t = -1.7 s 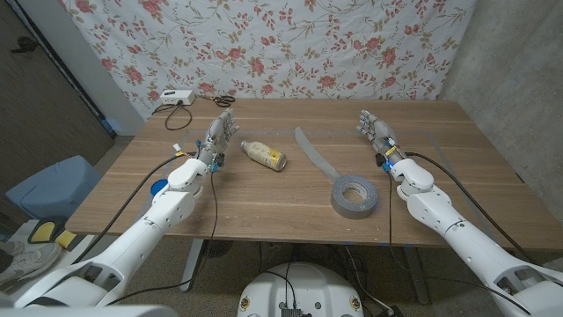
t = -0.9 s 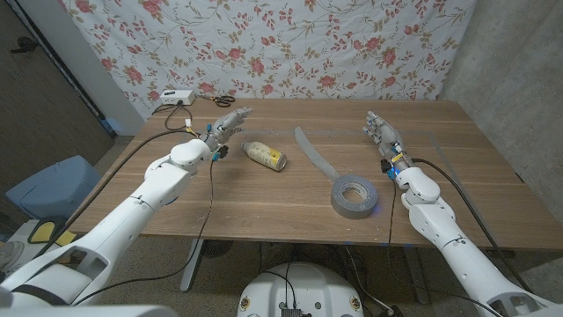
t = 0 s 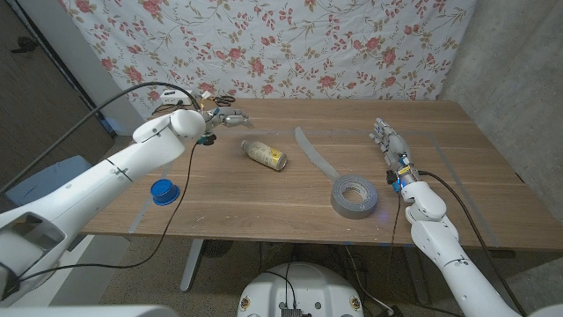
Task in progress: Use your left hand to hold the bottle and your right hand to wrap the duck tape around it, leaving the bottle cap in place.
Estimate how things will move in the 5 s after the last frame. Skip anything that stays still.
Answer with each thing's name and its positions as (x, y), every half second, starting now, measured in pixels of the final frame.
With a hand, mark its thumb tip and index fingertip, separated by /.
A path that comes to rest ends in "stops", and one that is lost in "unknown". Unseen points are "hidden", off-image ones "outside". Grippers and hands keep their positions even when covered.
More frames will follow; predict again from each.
yellow-labelled bottle: (265, 155) (265, 155) (265, 155) (265, 155) (265, 155) (265, 155) (266, 154) (269, 153) (277, 148) (284, 144) (287, 137)
left: (247, 124)/(249, 118) (241, 131)/(245, 122) (237, 136)/(244, 127) (239, 140)/(246, 132) (243, 145)/(250, 136) (244, 149)/(253, 139) (246, 150)/(254, 140) (248, 151)/(256, 140) (255, 149)/(262, 137) (261, 147)/(267, 134) (264, 143)/(269, 129)
right: (369, 135)/(377, 119) (372, 136)/(380, 121) (374, 138)/(383, 123) (377, 141)/(385, 125) (378, 142)/(387, 126) (378, 141)/(387, 126) (378, 141)/(386, 125) (378, 140)/(385, 124) (379, 140)/(386, 124) (381, 139)/(386, 123) (384, 140)/(389, 124)

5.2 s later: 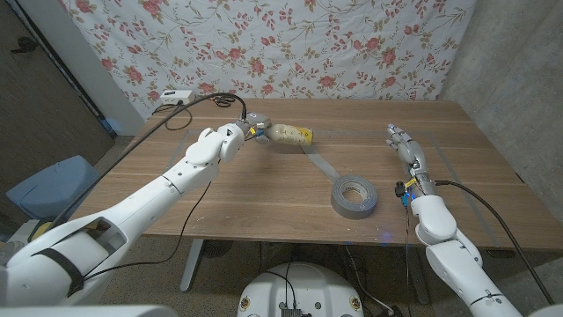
yellow-labelled bottle: (288, 134) (286, 129) (289, 121) stops
left: (265, 141)/(270, 127) (266, 137)/(268, 122) (267, 130)/(270, 115) (269, 128)/(273, 112) stops
right: (386, 141)/(390, 125) (390, 149)/(387, 134) (374, 156)/(362, 146) (368, 171)/(357, 167) (378, 183)/(368, 180) (374, 188)/(365, 185) (365, 188)/(359, 187) (360, 190)/(362, 189) (361, 192)/(370, 186) (364, 194)/(377, 186) (369, 190)/(380, 180)

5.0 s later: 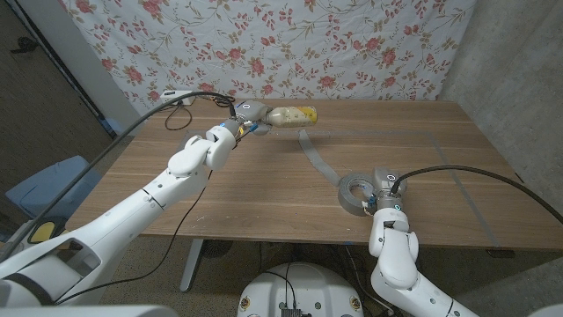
yellow-labelled bottle: (291, 117) (291, 118) (291, 118) (291, 116) (291, 114) (294, 110) (298, 109) (305, 109) (311, 111) (314, 111) (321, 113)
grey duct tape roll: (361, 194) (367, 170) (371, 133) (372, 106) (371, 86) (370, 76) (366, 64) (359, 50) (351, 38) (340, 38) (341, 41)
left: (270, 128)/(273, 111) (270, 129)/(273, 112) (270, 129)/(273, 112) (271, 128)/(273, 110) (271, 125)/(272, 107) (274, 123)/(275, 105) (278, 122)/(279, 103) (285, 123)/(286, 104) (293, 124)/(293, 104) (297, 124)/(297, 105) (305, 127)/(304, 108)
right: (369, 190)/(380, 180) (372, 168)/(384, 156) (381, 130)/(391, 114) (382, 100)/(393, 85) (381, 81)/(391, 63) (378, 70)/(389, 51) (373, 58)/(384, 37) (366, 44)/(376, 21) (358, 32)/(367, 7) (347, 32)/(354, 7) (346, 37)/(350, 14)

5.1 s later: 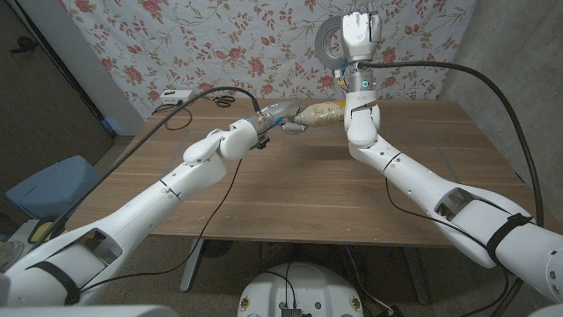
yellow-labelled bottle: (323, 114) (328, 127) (330, 131) (323, 124) (316, 117) (312, 107) (309, 100) (306, 97) (304, 94) (299, 91) (303, 88)
grey duct tape roll: (341, 42) (338, 42) (338, 40) (344, 39) (350, 37) (351, 42) (352, 49) (356, 55) (360, 62) (364, 65) (367, 70)
left: (307, 128)/(305, 108) (318, 139)/(314, 120) (319, 143)/(317, 123) (311, 136)/(309, 118) (302, 130)/(301, 112) (298, 122)/(295, 105) (297, 117)/(294, 105) (296, 115)/(297, 111) (295, 112)/(299, 116) (292, 108)/(299, 114) (296, 105)/(306, 112)
right: (346, 38)/(349, 15) (340, 38)/(344, 14) (340, 35)/(344, 11) (347, 34)/(352, 11) (354, 33)/(360, 10) (356, 37)/(364, 13) (359, 43)/(368, 21) (363, 49)/(374, 30) (368, 55)/(379, 40) (373, 59)/(385, 45) (376, 64)/(390, 52)

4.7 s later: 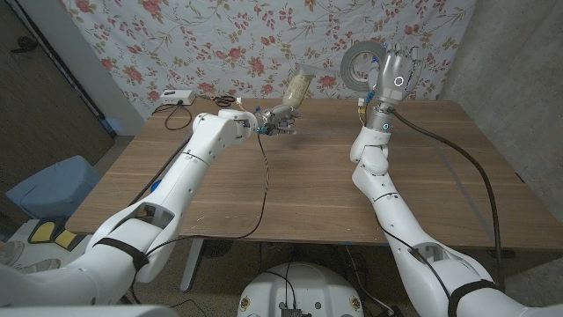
yellow-labelled bottle: (297, 90) (307, 87) (316, 84) (326, 81) (335, 76) (344, 71) (345, 74) (347, 77) (351, 78) (351, 80) (351, 86)
grey duct tape roll: (366, 66) (368, 72) (369, 79) (371, 85) (373, 93) (375, 101) (380, 100) (385, 93) (390, 91) (394, 90) (396, 89)
left: (291, 107)/(299, 114) (298, 104)/(310, 110) (306, 102)/(321, 107) (313, 99)/(332, 104) (321, 95)/(340, 98) (329, 91)/(349, 92) (330, 94)/(351, 94) (333, 97)/(354, 97) (335, 99)/(356, 101) (332, 100)/(360, 106) (332, 99)/(358, 109)
right: (375, 60)/(388, 47) (376, 66)/(391, 55) (378, 73)/(394, 64) (379, 80)/(396, 73) (381, 88)/(397, 84) (383, 97)/(398, 94) (388, 96)/(405, 98) (394, 90)/(411, 93) (399, 88)/(416, 92) (403, 88)/(420, 90) (406, 88)/(423, 89)

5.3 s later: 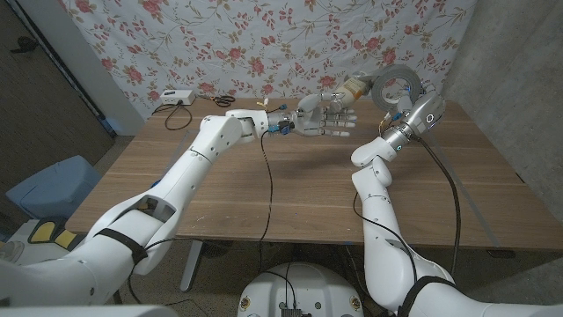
yellow-labelled bottle: (350, 92) (352, 94) (352, 98) (353, 103) (354, 107) (342, 118) (337, 134) (331, 150) (334, 165) (337, 173) (337, 175)
grey duct tape roll: (397, 89) (398, 88) (396, 88) (392, 89) (389, 89) (375, 97) (366, 110) (356, 123) (351, 136) (351, 148) (353, 154)
left: (334, 96)/(354, 111) (333, 98)/(342, 111) (324, 98)/(335, 109) (314, 97)/(329, 108) (304, 96)/(324, 106) (295, 96)/(320, 107) (294, 95)/(318, 108) (293, 95)/(317, 110) (294, 95)/(315, 113) stops
right: (406, 87)/(424, 89) (408, 86)/(425, 87) (406, 86)/(423, 86) (403, 86)/(420, 85) (399, 85)/(416, 84) (385, 91)/(402, 85) (376, 103)/(391, 93) (367, 116)/(379, 101) (361, 128)/(371, 112) (360, 138)/(369, 122) (362, 141)/(369, 127)

